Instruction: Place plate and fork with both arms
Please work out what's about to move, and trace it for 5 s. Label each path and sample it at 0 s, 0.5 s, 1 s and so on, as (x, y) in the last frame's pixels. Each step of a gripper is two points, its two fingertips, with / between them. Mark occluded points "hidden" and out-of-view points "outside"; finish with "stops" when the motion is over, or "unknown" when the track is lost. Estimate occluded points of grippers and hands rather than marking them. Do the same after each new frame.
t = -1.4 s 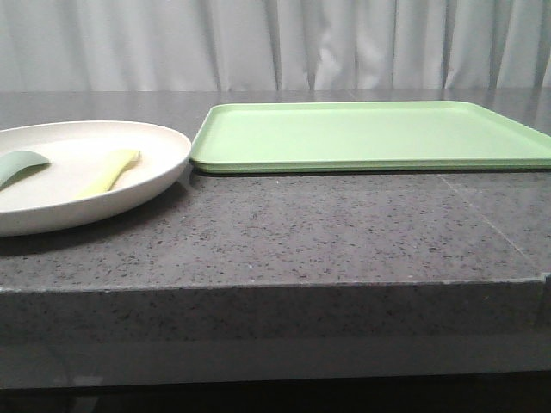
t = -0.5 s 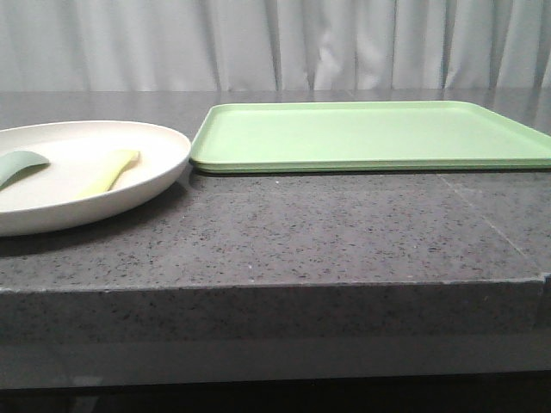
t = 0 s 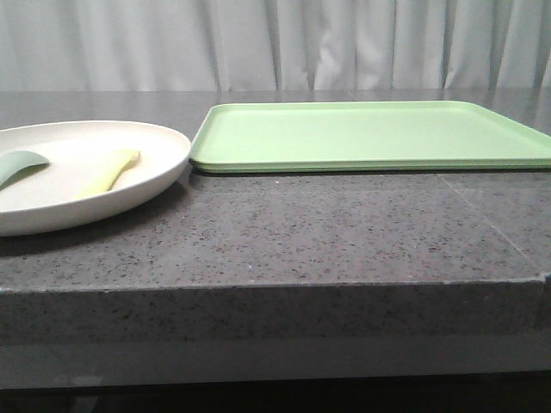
cream round plate: (48, 177) (48, 177) (48, 177) (48, 177) (48, 177) (48, 177) (48, 177) (46, 177) (45, 177) (44, 156) (84, 98)
yellow plastic fork: (106, 176) (106, 176) (106, 176) (106, 176) (106, 176) (106, 176) (106, 176) (105, 175) (103, 175) (103, 157) (144, 102)
grey-green spoon: (7, 174) (7, 174) (7, 174) (7, 174) (7, 174) (7, 174) (7, 174) (5, 173) (3, 173) (3, 154) (42, 98)

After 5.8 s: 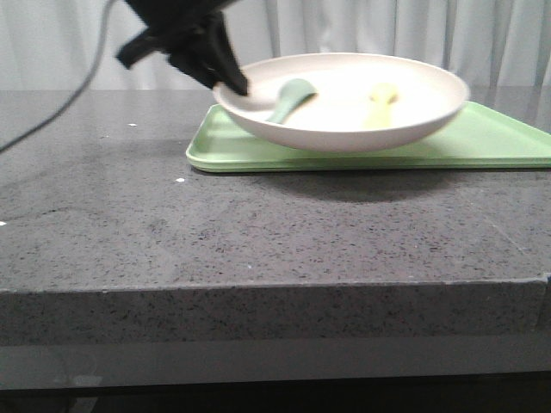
cream round plate: (341, 102) (368, 102) (354, 112) (347, 121) stops
yellow plastic fork: (380, 109) (400, 106) (384, 115) (377, 123) stops
grey-green spoon: (288, 103) (319, 106) (308, 114) (302, 122) stops
robot's left gripper: (229, 83)/(231, 82) (267, 95)/(269, 94) (249, 102)/(252, 101) (243, 102)/(269, 90) (204, 33)/(212, 32) outside (25, 20)/(26, 20) outside outside outside outside
robot's right gripper: outside outside outside outside outside outside outside outside outside outside (405, 43)/(449, 48)

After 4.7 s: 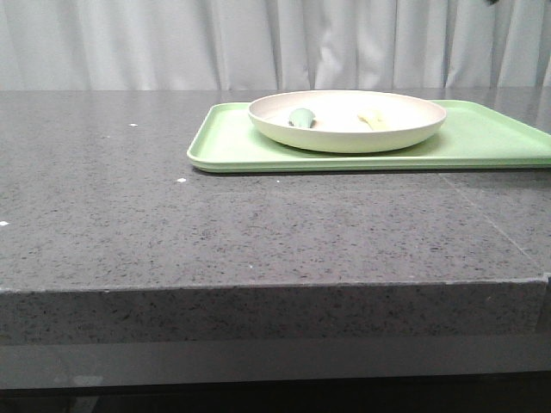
yellow plastic fork: (377, 124) (377, 124) (377, 124) (373, 124) (371, 124) (399, 79) (447, 53) (473, 100) (490, 130) stops
robot's right gripper: outside (377, 81)/(418, 85) (363, 117)/(402, 121) (374, 120)/(392, 122) (375, 121)/(391, 122) (378, 72)/(394, 74) (459, 42)/(476, 45) (488, 105)/(505, 107) (484, 124)/(505, 127) (502, 27)/(535, 32) outside

